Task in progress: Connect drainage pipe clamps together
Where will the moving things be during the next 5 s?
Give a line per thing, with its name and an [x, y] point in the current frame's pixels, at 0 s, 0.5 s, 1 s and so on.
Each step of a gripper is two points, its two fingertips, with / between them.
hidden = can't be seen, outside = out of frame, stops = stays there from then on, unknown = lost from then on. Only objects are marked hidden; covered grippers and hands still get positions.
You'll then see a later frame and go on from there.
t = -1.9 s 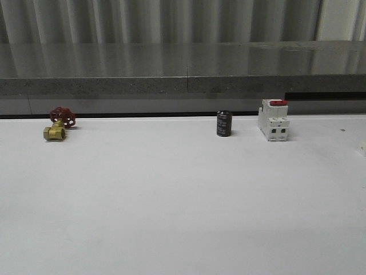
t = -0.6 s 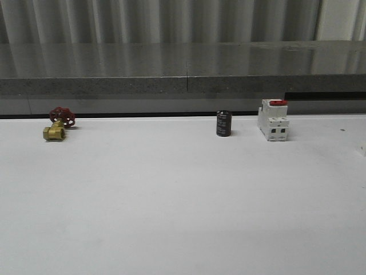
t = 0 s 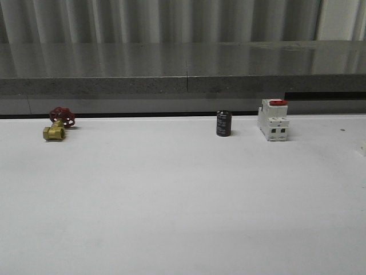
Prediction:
white half-ring pipe clamp: hidden hidden hidden hidden hidden hidden [5, 93] [55, 120] [118, 154] [125, 165] [127, 174]
robot's left gripper: outside outside outside outside outside outside outside [34, 130]/[44, 129] [98, 163]/[108, 163] [100, 170]/[110, 170] [99, 175]/[109, 175]

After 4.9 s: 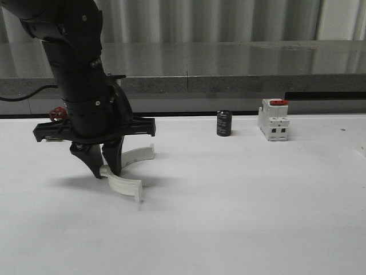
robot's left gripper: [99, 175]/[109, 175] [84, 176]/[117, 177] [61, 87]/[96, 87] outside outside stops

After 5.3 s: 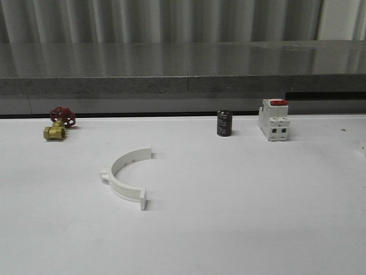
white half-ring pipe clamp: [364, 150] [364, 150] [361, 151] [341, 124] [211, 126] [187, 145] [182, 160] [172, 171] [170, 174] [168, 176] [168, 177]
robot's right gripper: outside outside outside [362, 139]/outside [227, 132]/[241, 133] [195, 148]/[209, 150] [196, 163]/[209, 164] [187, 175]/[200, 177] [182, 175]/[196, 177] [178, 174]/[198, 177] [179, 154]/[211, 156]

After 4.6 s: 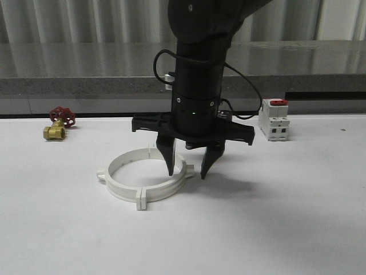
robot's right gripper: [174, 174]/[202, 178] [183, 130]/[215, 132] [314, 24]/[353, 24] outside stops

